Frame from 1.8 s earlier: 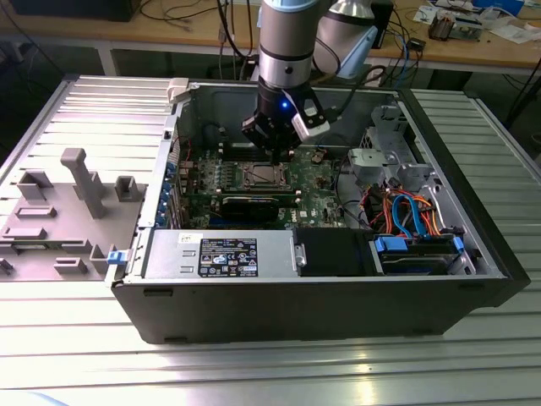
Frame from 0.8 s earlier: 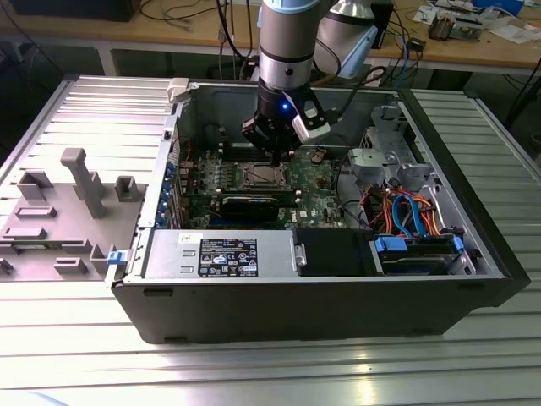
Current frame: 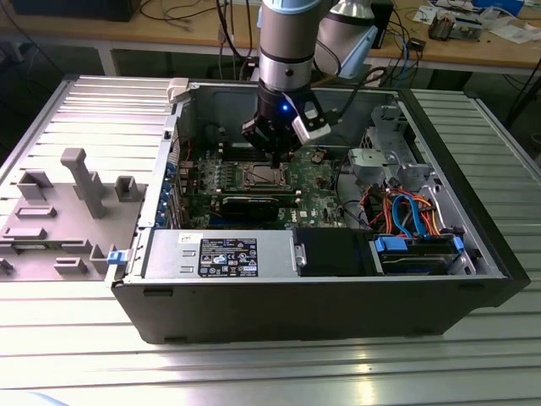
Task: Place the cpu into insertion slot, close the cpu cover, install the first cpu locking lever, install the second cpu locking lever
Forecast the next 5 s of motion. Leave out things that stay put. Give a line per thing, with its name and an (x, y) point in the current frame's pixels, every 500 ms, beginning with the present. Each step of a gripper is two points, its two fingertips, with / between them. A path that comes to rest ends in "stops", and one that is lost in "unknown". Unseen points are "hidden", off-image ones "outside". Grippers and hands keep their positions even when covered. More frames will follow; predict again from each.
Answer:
gripper: (275, 165)/(275, 165) (275, 169)/(275, 169) (275, 169)/(275, 169) (276, 165)/(275, 165) (276, 168)/(276, 168) (272, 172)/(272, 172) (267, 174)/(266, 174) (262, 176)/(262, 176) (256, 177)/(255, 177) (255, 178)/(254, 178) (251, 182)/(251, 182)

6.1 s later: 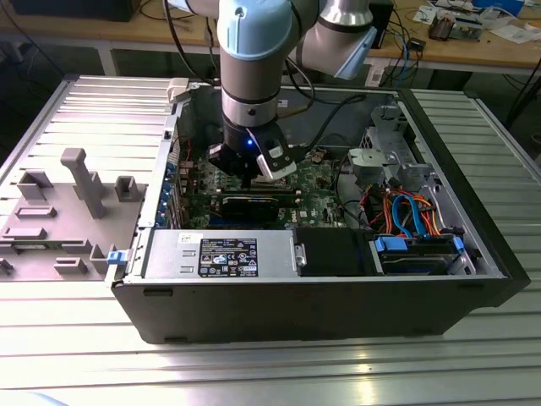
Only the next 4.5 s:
gripper: (247, 184)/(246, 184) (245, 186)/(244, 186) (244, 186)/(244, 186) (244, 187)/(243, 187) (243, 186)/(243, 186) (242, 185)/(241, 185) (241, 185)/(240, 185) (240, 184)/(239, 184) (240, 179)/(239, 179) (240, 175)/(239, 175)

